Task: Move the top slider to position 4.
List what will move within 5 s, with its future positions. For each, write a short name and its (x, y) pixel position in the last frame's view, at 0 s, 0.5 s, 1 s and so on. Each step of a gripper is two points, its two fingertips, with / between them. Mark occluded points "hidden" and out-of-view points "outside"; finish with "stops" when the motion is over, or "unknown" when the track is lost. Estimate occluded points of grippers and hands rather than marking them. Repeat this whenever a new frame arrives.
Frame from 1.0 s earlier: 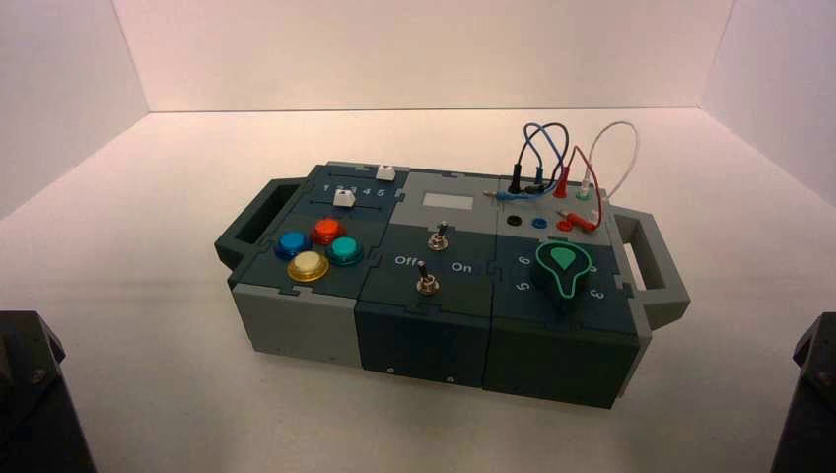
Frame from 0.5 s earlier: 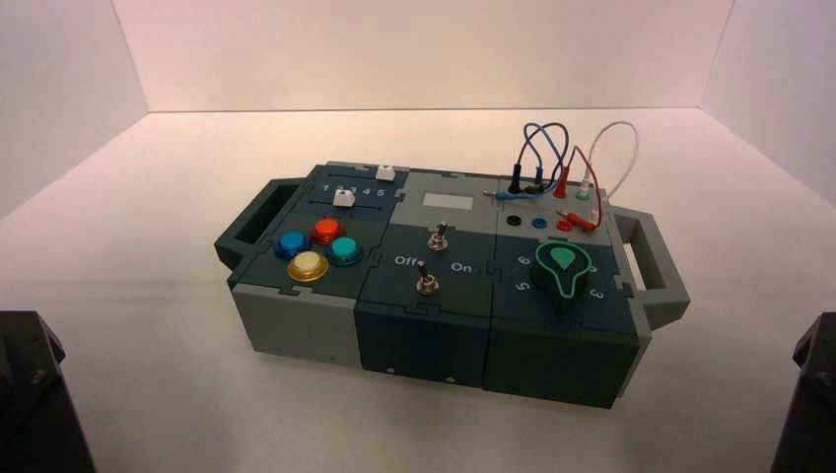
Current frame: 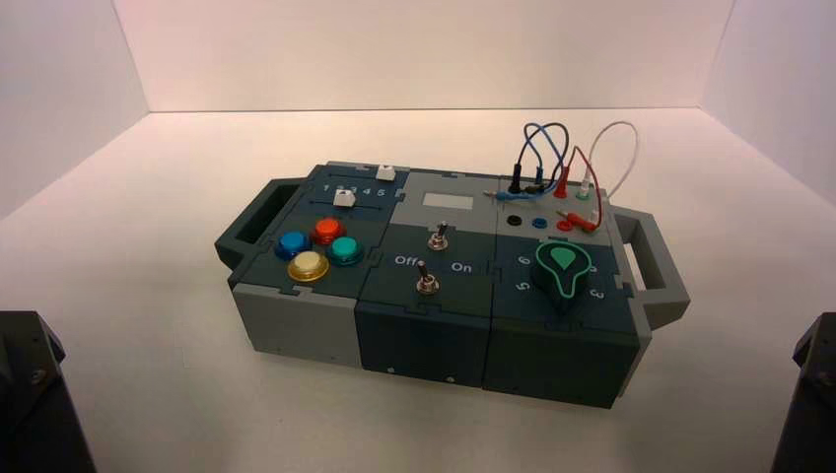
robot's left gripper: outside outside (215, 41)/(215, 41) (229, 74)/(229, 74) (229, 79)/(229, 79) stops
robot's right gripper: outside outside (570, 2)/(570, 2) (464, 81)/(464, 81) (429, 125)/(429, 125) (411, 157)/(411, 157) (405, 169)/(406, 169) (400, 164)/(401, 164) stops

